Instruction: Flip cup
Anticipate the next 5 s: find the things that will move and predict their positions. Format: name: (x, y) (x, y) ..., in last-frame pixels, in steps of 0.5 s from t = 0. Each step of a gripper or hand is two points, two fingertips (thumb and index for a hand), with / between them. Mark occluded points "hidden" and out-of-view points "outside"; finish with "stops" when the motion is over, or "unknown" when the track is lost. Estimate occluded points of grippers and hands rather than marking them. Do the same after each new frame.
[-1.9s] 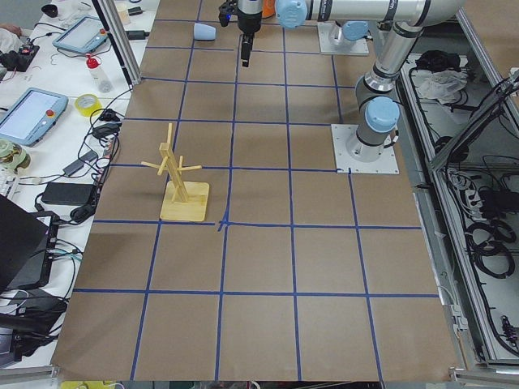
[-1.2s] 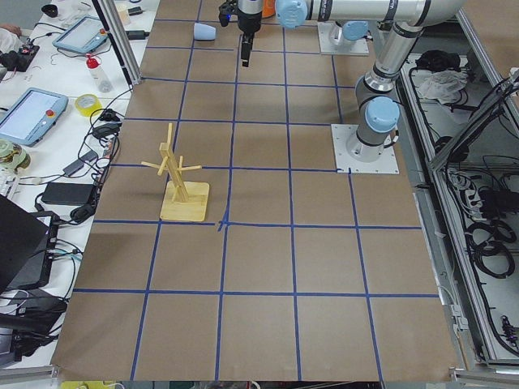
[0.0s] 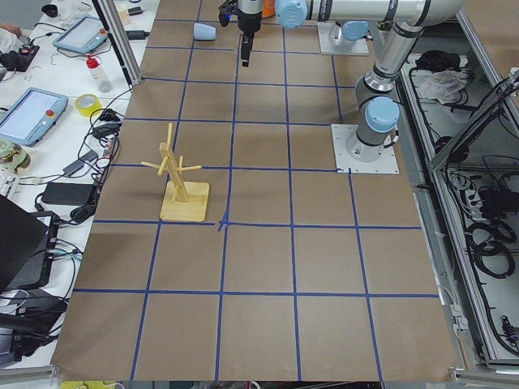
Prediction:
light blue cup: (204, 32) (204, 32) (204, 32) (204, 32) (204, 32) (203, 32) (204, 38) (209, 61) (216, 81) (225, 88) (227, 88)
robot's right gripper: outside outside outside (214, 1)/outside (206, 29)/(207, 20) (205, 40)/(205, 31) (204, 41)/(201, 34) (211, 62)/(199, 56) (224, 85)/(209, 83) (233, 89)/(218, 90) (235, 86)/(219, 87)

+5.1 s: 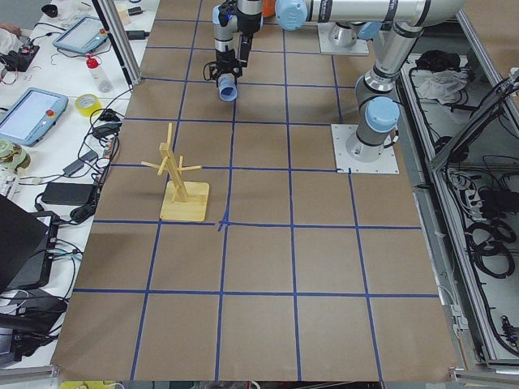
human hand: outside outside outside outside outside outside outside outside outside (10, 31)/(15, 31) (16, 41)/(20, 43)
robot's left gripper: (244, 67)/(247, 52) (244, 67)/(247, 51) (242, 63)/(244, 42) (226, 80)/(226, 59) (223, 86)/(220, 65) (223, 93)/(219, 73) (227, 97)/(221, 78) (224, 88)/(219, 75) (216, 76)/(216, 75) (211, 70)/(210, 69) (199, 73)/(198, 72)
robot's right gripper: (235, 85)/(219, 87) (234, 68)/(216, 69) (235, 15)/(216, 11) outside outside outside outside outside stops

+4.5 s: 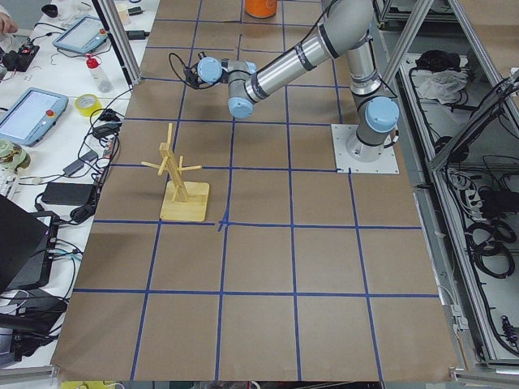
light blue cup: hidden hidden (198, 104) (194, 119) (189, 134) stops
human hand: (10, 31)/(15, 31) (16, 41)/(20, 44) (22, 51)/(24, 57) (22, 51)/(24, 57) (21, 48)/(22, 55) (19, 48)/(21, 53) (19, 48)/(22, 53) (19, 48)/(21, 54) (18, 48)/(20, 55) (17, 49)/(18, 55) (16, 49)/(16, 56)
robot's left gripper: (210, 70)/(210, 69) (199, 73)/(198, 73) (195, 92)/(195, 91) (193, 113)/(193, 113) (187, 120)/(187, 120) (186, 121)/(186, 120) (187, 120)/(189, 110) (203, 100)/(205, 85) (235, 61)/(237, 46) (243, 53)/(245, 38) (244, 59)/(246, 44)

